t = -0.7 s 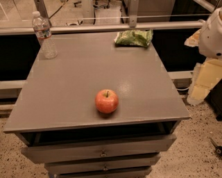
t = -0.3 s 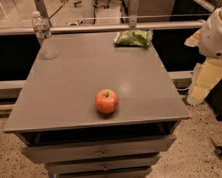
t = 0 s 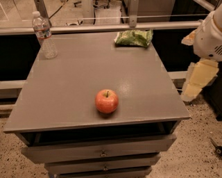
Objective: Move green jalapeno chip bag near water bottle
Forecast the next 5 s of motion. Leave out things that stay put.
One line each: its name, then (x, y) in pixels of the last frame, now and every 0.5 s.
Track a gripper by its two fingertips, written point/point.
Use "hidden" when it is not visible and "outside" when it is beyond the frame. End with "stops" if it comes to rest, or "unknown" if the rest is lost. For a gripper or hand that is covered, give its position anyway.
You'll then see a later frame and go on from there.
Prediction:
green jalapeno chip bag: (134, 38) (134, 38) (134, 38) (134, 38) (134, 38) (134, 38) (130, 38) (128, 38) (127, 37) (123, 33) (116, 26)
robot gripper with yellow fingers: (186, 99)/(182, 42) (165, 80)/(170, 31) (150, 62)/(162, 19) (140, 48)/(158, 11) (138, 46)/(156, 17) (136, 47)/(152, 26) (135, 48)/(146, 33) (136, 47)/(141, 36) (137, 43)/(140, 37) (136, 37)/(138, 32) (132, 25)/(133, 20)

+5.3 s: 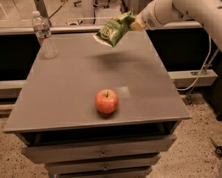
green jalapeno chip bag: (115, 30) (107, 34) (98, 34) (89, 35) (81, 38) (76, 41) (74, 43) (74, 44) (73, 45) stops
clear plastic water bottle: (45, 36) (45, 36) (45, 36) (45, 36) (45, 36) (45, 36) (45, 36) (44, 36) (43, 36) (41, 35) (41, 36)
robot gripper with yellow fingers: (131, 26)/(132, 22) (121, 30)/(123, 26) (110, 29)/(112, 26) (100, 30)/(102, 27) (92, 33)/(94, 30) (86, 37)/(88, 33) (85, 39)/(87, 35) (84, 41)/(87, 36) (82, 45)/(88, 35) (78, 50)/(95, 29) (84, 48)/(102, 25)

